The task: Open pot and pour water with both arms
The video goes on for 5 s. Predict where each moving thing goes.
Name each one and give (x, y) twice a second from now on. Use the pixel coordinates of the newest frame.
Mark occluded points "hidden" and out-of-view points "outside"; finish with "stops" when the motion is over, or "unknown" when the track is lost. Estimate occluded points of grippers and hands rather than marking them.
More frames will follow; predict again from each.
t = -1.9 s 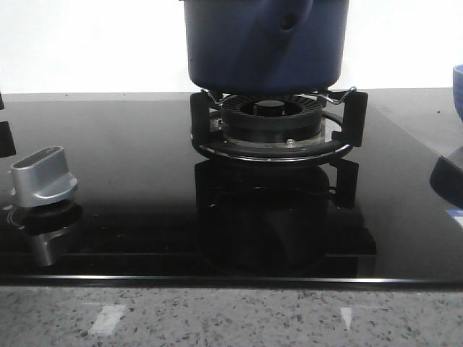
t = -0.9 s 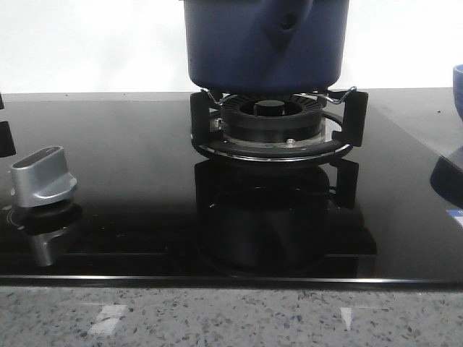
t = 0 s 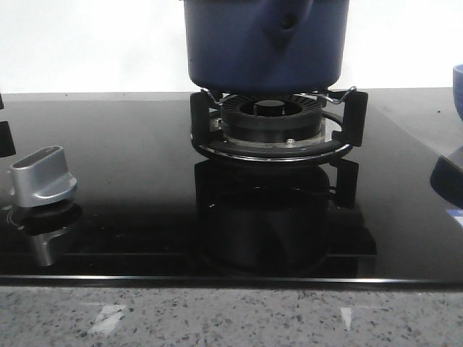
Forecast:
blue bowl: (459, 93) (459, 93) (459, 93) (459, 93) (459, 93) (459, 93) (457, 91) (457, 61) (446, 20) hidden hidden

